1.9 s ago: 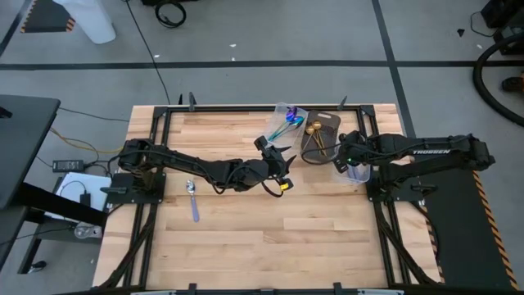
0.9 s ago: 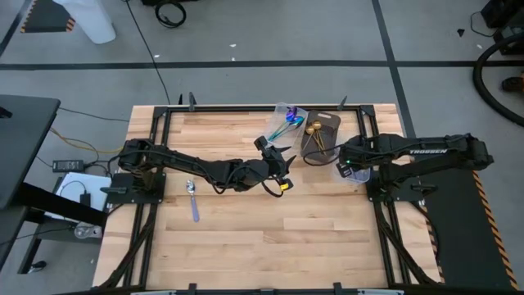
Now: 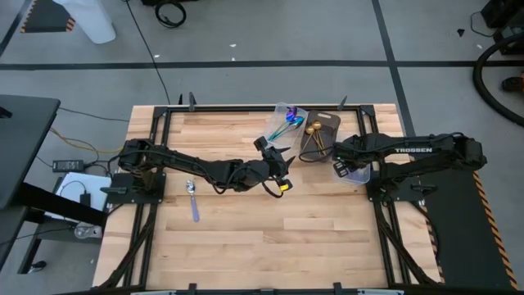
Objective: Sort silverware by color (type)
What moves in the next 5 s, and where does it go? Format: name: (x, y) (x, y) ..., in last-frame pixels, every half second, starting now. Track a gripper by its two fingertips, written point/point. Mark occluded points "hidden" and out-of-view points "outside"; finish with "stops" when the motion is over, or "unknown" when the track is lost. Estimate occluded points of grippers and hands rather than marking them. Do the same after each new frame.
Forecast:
silver spoon with lavender handle: (193, 201) (193, 201) (193, 201) (193, 201) (193, 201) (193, 201) (193, 201) (192, 201) (194, 199) (202, 201) (206, 202)
robot's left gripper: (290, 147)/(295, 155) (291, 153)/(295, 161) (276, 170)/(279, 178) (243, 183)/(248, 190) (213, 190)/(219, 195) (192, 196)/(197, 198) (187, 198)/(191, 199) (186, 200)/(195, 202) (193, 200)/(197, 201) (202, 198)/(202, 199) (209, 200)/(209, 200)
robot's right gripper: (351, 165)/(356, 162) (348, 162)/(353, 158) (334, 153)/(339, 149) (315, 151)/(320, 146) (301, 158)/(305, 151) stops

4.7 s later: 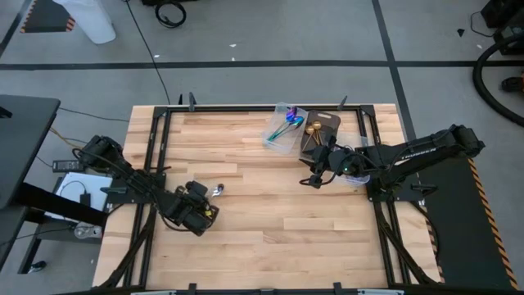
silver spoon with lavender handle: (206, 202) (206, 202) (207, 203) (218, 200) (234, 195) (244, 197) (255, 199) (263, 201) stops
robot's left gripper: (208, 199)/(208, 199) (209, 198)/(211, 199) (210, 198)/(215, 203) (213, 201)/(215, 202) (243, 187)/(243, 188) (259, 182)/(260, 183) (265, 190)/(266, 198) (269, 197)/(269, 204) (268, 201)/(268, 205) (269, 202)/(269, 203) (273, 200)/(273, 200)
robot's right gripper: (300, 159)/(302, 153) (300, 160)/(302, 153) (299, 160)/(302, 153) (300, 159)/(302, 152) (299, 159)/(302, 152) (298, 162)/(301, 155) (297, 165)/(300, 158) (297, 170)/(299, 162) stops

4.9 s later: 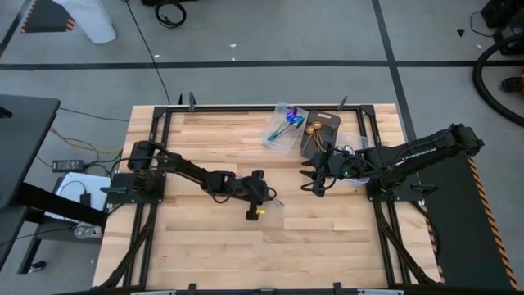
silver spoon with lavender handle: (264, 197) (262, 198) (260, 198) (261, 197) (263, 197) (266, 196) (270, 193) (274, 190) (278, 187) (282, 187) (286, 189)
robot's left gripper: (273, 200)/(273, 200) (269, 199)/(269, 200) (268, 195)/(267, 201) (270, 194)/(270, 201) (268, 201)/(268, 202) (274, 197)/(274, 198) (278, 194)/(278, 195) (281, 190)/(281, 190) (285, 185)/(285, 185) (285, 185)/(285, 185) (284, 180)/(286, 190)
robot's right gripper: (300, 172)/(302, 165) (300, 172)/(302, 165) (300, 172)/(302, 165) (299, 172)/(302, 165) (300, 172)/(302, 165) (300, 172)/(302, 165) (306, 179)/(307, 172) (295, 190)/(297, 182) (290, 190)/(292, 182) (291, 185)/(291, 183) (294, 185)/(295, 184)

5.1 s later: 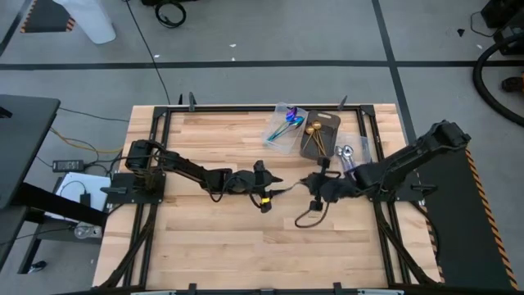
silver spoon with lavender handle: (287, 189) (319, 174) (340, 168) (345, 161) (346, 159) (345, 158) (345, 157) (346, 159) (346, 160) (346, 165) (346, 170)
robot's right gripper: (299, 182)/(299, 181) (322, 166)/(322, 166) (348, 161)/(348, 161) (352, 151)/(352, 150) (354, 146)/(354, 145) (350, 144)/(350, 143) (360, 128)/(361, 127) (360, 133)/(361, 133) (356, 146)/(356, 145) (356, 157)/(356, 157) (351, 157)/(354, 152)

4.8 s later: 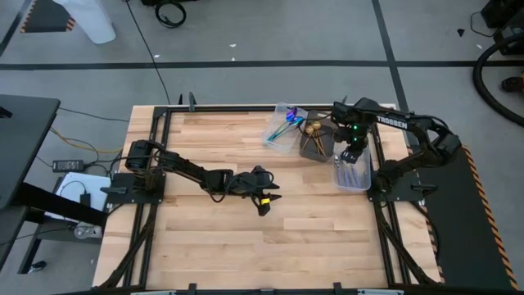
robot's left gripper: (280, 188)/(282, 197) (273, 179)/(275, 187) (255, 167)/(257, 173) (234, 159)/(237, 166) (221, 158)/(223, 164) (216, 155)/(219, 161) (210, 156)/(212, 163) (208, 192)/(204, 199) (206, 197)/(202, 204) stops
robot's right gripper: (354, 159)/(356, 156) (339, 147)/(341, 143) (326, 144)/(327, 139) (319, 150)/(320, 146) (320, 163)/(320, 159) (324, 167)/(324, 163) (327, 165)/(327, 162) (330, 170)/(329, 166) stops

